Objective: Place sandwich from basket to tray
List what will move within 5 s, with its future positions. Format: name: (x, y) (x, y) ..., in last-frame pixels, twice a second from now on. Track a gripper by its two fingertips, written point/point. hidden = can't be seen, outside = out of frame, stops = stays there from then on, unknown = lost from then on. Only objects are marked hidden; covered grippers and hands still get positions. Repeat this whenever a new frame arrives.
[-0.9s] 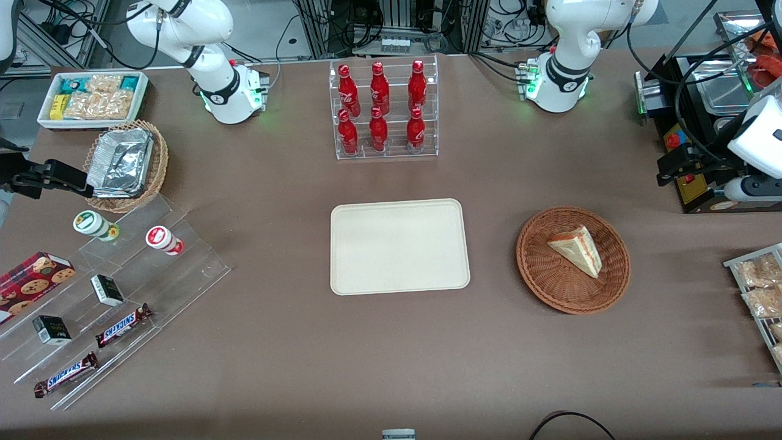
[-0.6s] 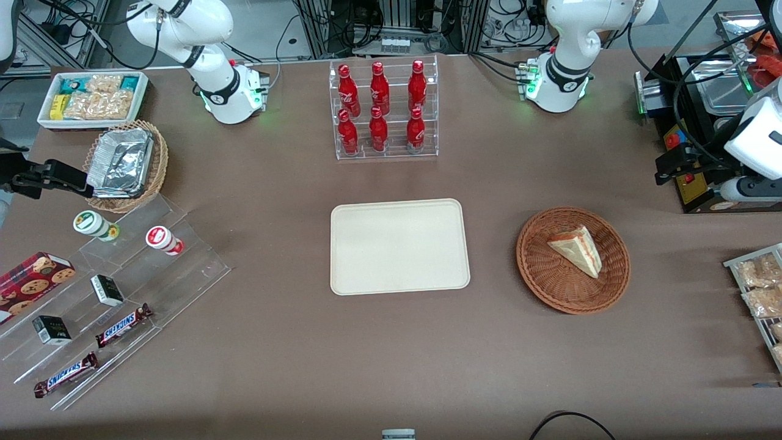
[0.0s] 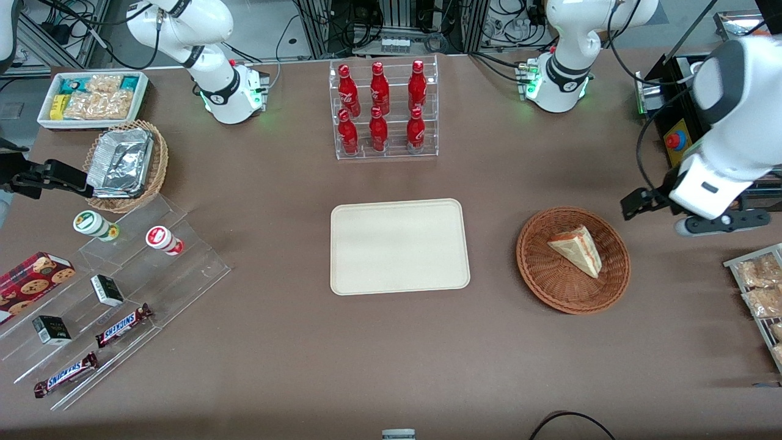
triangular sandwich: (578, 251) (578, 251) (578, 251) (578, 251) (578, 252) (579, 256) (567, 242) (503, 234) (429, 240) (401, 246) (397, 247)
gripper: (626, 217)/(669, 211) (599, 236)/(627, 218) (583, 243)/(604, 222) (574, 249)/(593, 227) (569, 252)/(587, 232) (574, 249)/(580, 242) (581, 230)/(585, 226) (496, 219)/(502, 217) (422, 219)/(428, 218) (396, 230)/(402, 230) (393, 235)/(400, 235)

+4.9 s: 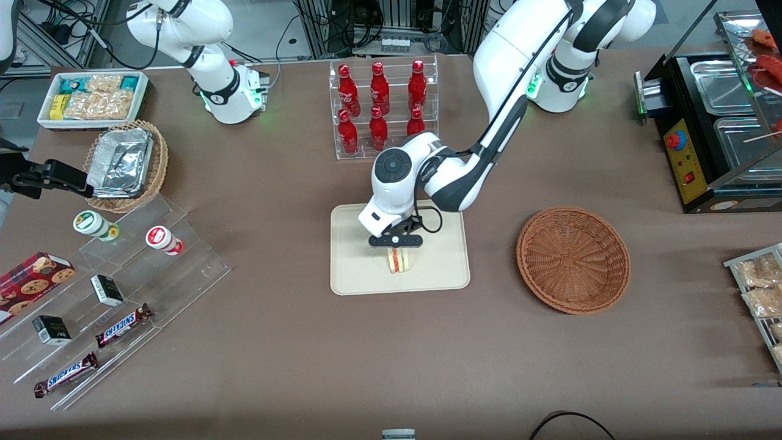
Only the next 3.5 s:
gripper: (394, 234)/(400, 234) (383, 239)/(410, 237) (427, 232)/(466, 220) (526, 214)/(568, 197) (586, 193)/(634, 183) (640, 173)/(690, 171) (654, 179)/(708, 177) (655, 186)/(708, 185)

